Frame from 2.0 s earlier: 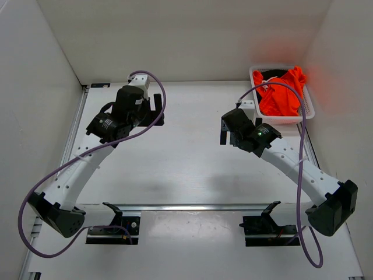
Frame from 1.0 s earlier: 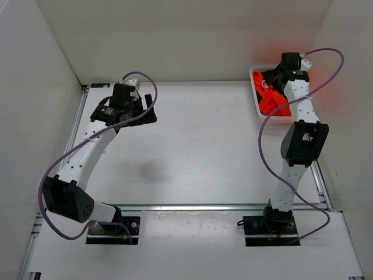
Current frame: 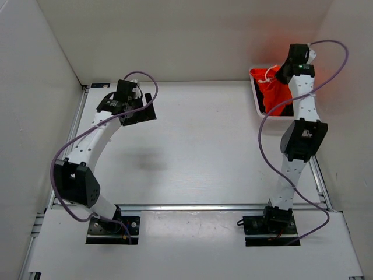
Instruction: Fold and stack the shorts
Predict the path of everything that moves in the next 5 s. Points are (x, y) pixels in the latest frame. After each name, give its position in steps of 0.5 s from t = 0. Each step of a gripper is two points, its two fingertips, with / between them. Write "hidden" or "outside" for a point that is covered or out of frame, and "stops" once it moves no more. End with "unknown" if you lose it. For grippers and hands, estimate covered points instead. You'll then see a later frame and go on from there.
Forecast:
orange shorts: (276, 87) (235, 51) (183, 146) (183, 146) (183, 146) (190, 135) (198, 130) (200, 145) (200, 145) (200, 145) (197, 133)
robot's left gripper: (136, 122)/(155, 118) (110, 122)/(128, 113) (108, 131)/(125, 121) (132, 174)/(148, 164) (134, 170)/(147, 159) (141, 148)/(141, 148) (150, 128)/(160, 119) (141, 154)/(155, 143) (138, 149)/(152, 140) (147, 143)/(147, 143) (141, 123)/(141, 123)
robot's right gripper: (279, 79)/(279, 79) (244, 30)/(244, 30) (215, 127)/(219, 127) (193, 158)/(208, 159) (174, 175)/(186, 179) (181, 152)/(181, 152) (214, 128)/(214, 128) (241, 156)/(250, 161) (231, 176)/(240, 187) (229, 175)/(236, 186) (233, 140)/(233, 140)

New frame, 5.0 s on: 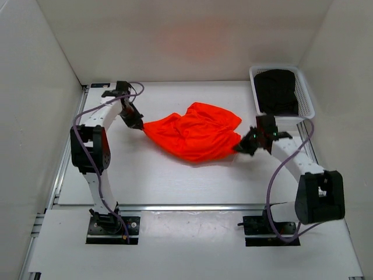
orange shorts: (198, 134) (190, 105) (192, 143) (193, 142) (188, 137) (159, 131) (106, 159) (113, 161) (118, 160) (129, 153) (178, 129)
robot's left gripper: (142, 128)/(142, 128) (114, 105)/(114, 105) (129, 158)/(129, 158) (130, 156)/(130, 156) (129, 148)/(129, 148) (98, 79)/(98, 79) (113, 94)/(113, 94) (117, 91)/(117, 91) (116, 88)/(116, 88) (115, 90)/(115, 90) (123, 104)/(123, 104)
robot's right gripper: (233, 149)/(233, 149) (236, 109)/(236, 109) (231, 160)/(242, 168) (229, 175)/(235, 184) (229, 155)/(229, 155) (254, 85)/(254, 85) (231, 146)/(231, 146) (194, 159)/(204, 160) (127, 177)/(140, 170) (156, 166)/(156, 166) (203, 113)/(203, 113)

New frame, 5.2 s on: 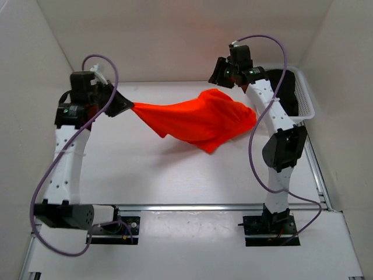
orange shorts: (200, 118) (199, 121) (198, 123) (198, 123) (200, 127) (208, 139) (211, 143) (208, 131) (204, 116) (182, 134) (181, 149)
robot's left gripper: (133, 104)/(133, 104) (146, 104)/(146, 104) (144, 106)/(144, 106) (144, 106)/(144, 106) (142, 113)/(142, 113) (159, 147)/(159, 147) (157, 143)/(157, 143) (149, 123)/(149, 123) (99, 81)/(99, 81) (55, 86)/(55, 86) (123, 88)/(123, 88)
robot's right gripper: (209, 82)/(217, 84) (212, 146)/(220, 148) (211, 147)/(216, 156) (209, 143)/(212, 151) (222, 151)/(222, 151) (238, 166)/(245, 177) (236, 166)/(241, 176) (247, 142)/(247, 142) (270, 102)/(270, 102) (275, 115)/(275, 114) (230, 119)/(230, 120)

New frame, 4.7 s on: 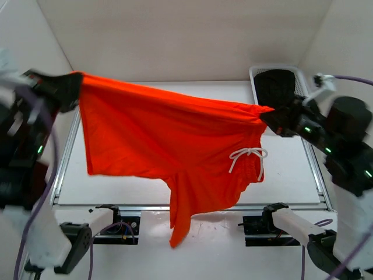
orange shorts: (174, 141) (182, 147) (181, 129) (184, 132) (183, 129) (182, 129) (182, 129) (182, 129) (181, 131) stops
robot's left gripper: (81, 71)/(81, 71) (124, 103)/(124, 103) (118, 85)/(118, 85) (123, 94)/(123, 93) (121, 95)/(133, 84) (128, 114)/(138, 108) (152, 163)/(162, 161) (160, 164)/(160, 164) (127, 146)/(127, 146) (129, 155)/(143, 149) (145, 167)/(159, 163)
robot's right gripper: (261, 113)/(261, 113) (223, 114)/(224, 114) (220, 98)/(221, 98) (223, 102)/(223, 102) (219, 84)/(231, 93) (222, 108)/(227, 111) (225, 145)/(236, 152) (222, 145)/(233, 153) (219, 148)/(219, 148) (219, 154)/(219, 154) (219, 151)/(222, 153)

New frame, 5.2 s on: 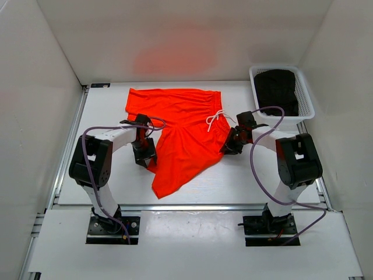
orange shorts: (180, 132) (177, 135) (172, 131) (171, 130) (171, 130) (172, 130) (173, 129) (185, 138) (191, 138) (190, 128) (191, 130)
robot's left gripper: (147, 167)/(156, 164) (134, 153)/(134, 153) (122, 135)/(124, 133) (118, 156)/(133, 143) (130, 184)/(142, 170) (140, 173)/(140, 173) (133, 164)/(133, 164) (128, 167)/(128, 167) (135, 126)/(136, 125) (149, 95)/(160, 86) (140, 116)/(155, 109)
robot's right gripper: (221, 151)/(224, 153) (225, 151)/(227, 153) (221, 151)/(232, 157) (222, 148)/(232, 154) (222, 145)/(231, 150) (222, 142)/(227, 146) (221, 144)/(221, 144) (238, 165)/(238, 165) (248, 166)/(248, 166) (241, 127)/(251, 134) (242, 138)/(256, 149)

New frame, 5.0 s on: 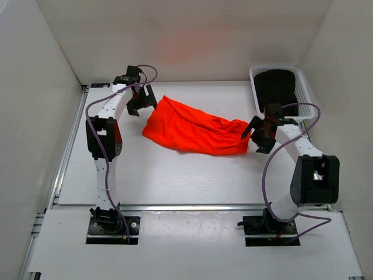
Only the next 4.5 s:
orange shorts: (191, 130) (192, 131) (191, 141) (185, 170) (185, 170) (185, 170) (185, 169) (186, 169) (189, 166) (188, 162)
robot's left gripper: (139, 115)/(155, 109) (142, 122)/(157, 117) (148, 138)/(148, 138) (128, 163)/(145, 155) (152, 150)/(152, 150) (149, 143)/(150, 143) (129, 143)/(140, 138) (125, 162)/(134, 157) (140, 161)/(141, 160) (149, 158)/(149, 158)
robot's right gripper: (241, 139)/(256, 150) (235, 142)/(244, 150) (240, 154)/(240, 154) (242, 165)/(255, 173) (238, 158)/(238, 158) (237, 153)/(240, 155) (246, 156)/(261, 167) (238, 166)/(248, 177) (249, 161)/(249, 161) (216, 137)/(217, 138)

